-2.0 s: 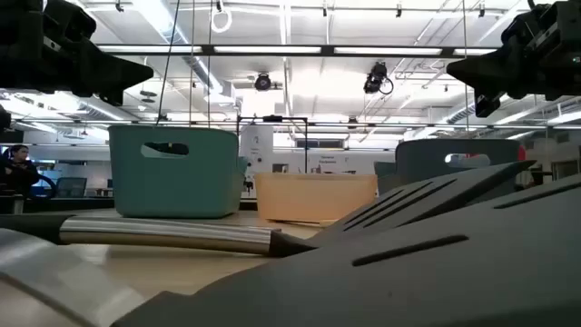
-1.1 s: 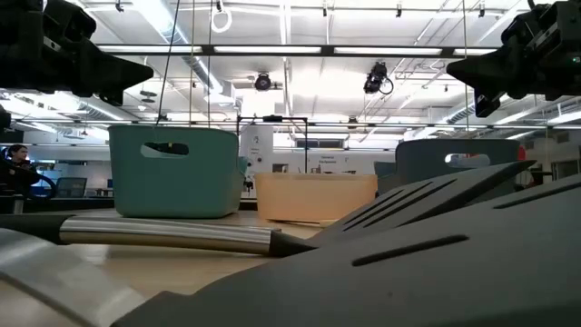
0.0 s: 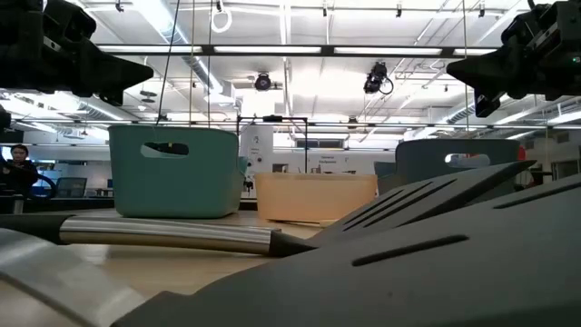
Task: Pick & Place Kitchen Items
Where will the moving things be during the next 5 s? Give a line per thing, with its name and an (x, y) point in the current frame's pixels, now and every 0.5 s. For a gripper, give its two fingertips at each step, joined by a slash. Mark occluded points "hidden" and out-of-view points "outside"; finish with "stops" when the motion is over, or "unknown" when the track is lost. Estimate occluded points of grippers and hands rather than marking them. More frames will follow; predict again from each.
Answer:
robot's left gripper: (151, 75)/(149, 74) (151, 75)/(149, 74) (151, 75)/(149, 74) (151, 75)/(149, 74) (151, 75)/(149, 74) (151, 73)/(150, 72) (152, 63)/(151, 61) outside outside outside outside

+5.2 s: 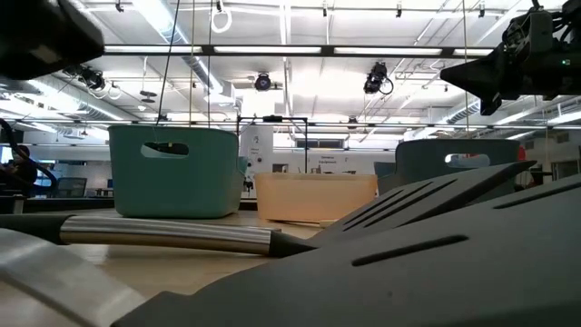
slotted spatula with flat metal neck: (327, 268) (327, 268) (330, 270) (241, 7) hidden hidden hidden hidden (188, 90) (169, 118) (175, 134)
robot's left gripper: outside outside outside outside outside outside outside (166, 30)/(161, 38) (148, 58)/(140, 65) (148, 85)/(138, 92) (163, 99)/(153, 105)
robot's right gripper: (440, 73)/(440, 74) (440, 74)/(440, 75) (440, 75)/(439, 76) (440, 75)/(439, 75) (440, 75)/(439, 76) (439, 76)/(439, 77) (438, 81)/(438, 82) (437, 88)/(437, 89) (437, 97)/(437, 98) stops

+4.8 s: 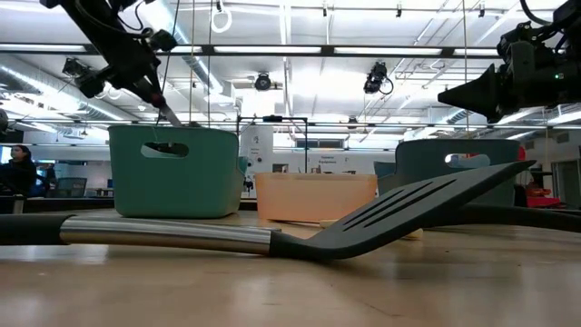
slotted spatula with flat metal neck: (176, 124) (174, 147) (167, 153) (168, 154) (168, 155) (169, 156) stops
robot's left gripper: (158, 91)/(148, 98) (170, 110)/(159, 115) (175, 126)/(164, 131) (171, 133)/(160, 138) (173, 133)/(161, 139) (187, 99)/(181, 105) (200, 40)/(200, 39) (178, 112)/(170, 107) (184, 156)/(169, 153) (184, 168)/(182, 168) (168, 169)/(167, 169)

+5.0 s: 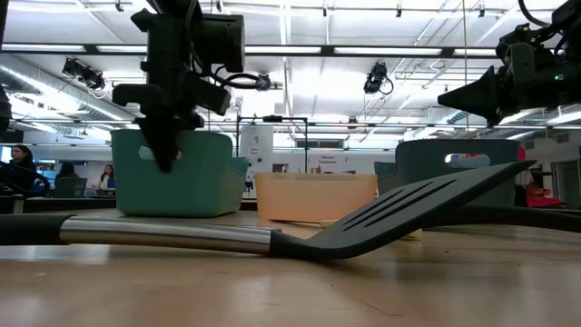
light wooden utensil: (372, 229) (372, 229) (372, 229) (372, 229) (372, 229) (372, 229) (372, 229) (372, 229) (372, 229) (372, 228) (360, 225)
robot's left gripper: (168, 169)/(167, 169) (178, 156)/(172, 156) (162, 59)/(154, 51) (150, 48)/(149, 48) (145, 46)/(145, 46) (150, 66)/(150, 65) (145, 44)/(144, 43) (142, 45)/(141, 44) (142, 48)/(141, 47) stops
robot's right gripper: (437, 99)/(437, 100) (437, 99)/(437, 100) (437, 99)/(437, 100) (437, 93)/(437, 94) (438, 67)/(438, 68) (391, 66)/(391, 66) (310, 109)/(313, 115) (299, 183)/(319, 192) (317, 200)/(333, 203) (330, 235)/(342, 231) (320, 232)/(320, 230)

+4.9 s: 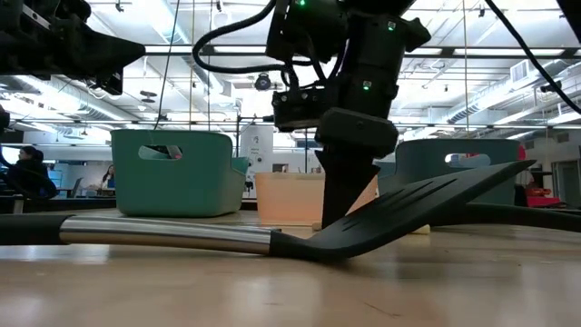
light wooden utensil: (371, 226) (314, 222) (295, 220) (295, 220) (294, 220) (294, 220) (294, 220) (323, 139) (359, 38) (409, 22) (443, 27)
robot's left gripper: (143, 52)/(141, 51) (142, 51)/(142, 51) (142, 55)/(141, 55) (142, 56)/(141, 55) (142, 56)/(141, 55) (142, 59)/(141, 58) (142, 60)/(141, 59) (142, 60)/(141, 59) (140, 59)/(139, 59) (140, 60)/(139, 59) (139, 69)/(138, 68)
robot's right gripper: (324, 233)/(324, 231) (267, 227)/(269, 226) (252, 218)/(257, 217) (290, 186)/(296, 190) (314, 208)/(318, 205) (317, 234)/(320, 230) (323, 242)/(324, 240) (264, 101)/(265, 107) (350, 29)/(349, 38) (425, 49)/(422, 58) (442, 43)/(440, 52)

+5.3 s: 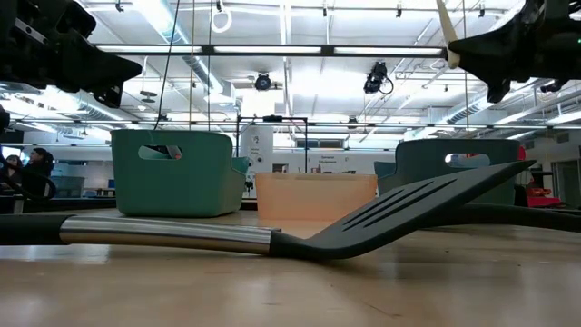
light wooden utensil: (448, 30) (434, 21) (401, 37) (345, 98) (319, 154) (321, 175) hidden hidden hidden hidden hidden
robot's right gripper: (448, 47)/(446, 55) (447, 54)/(445, 62) (397, 18)/(399, 25) (328, 104)/(334, 108) (316, 168)/(324, 171) (328, 180)/(336, 182) (328, 204)/(336, 205) (322, 207)/(335, 209) (307, 145)/(321, 149) (358, 37)/(361, 47) (431, 47)/(431, 51)

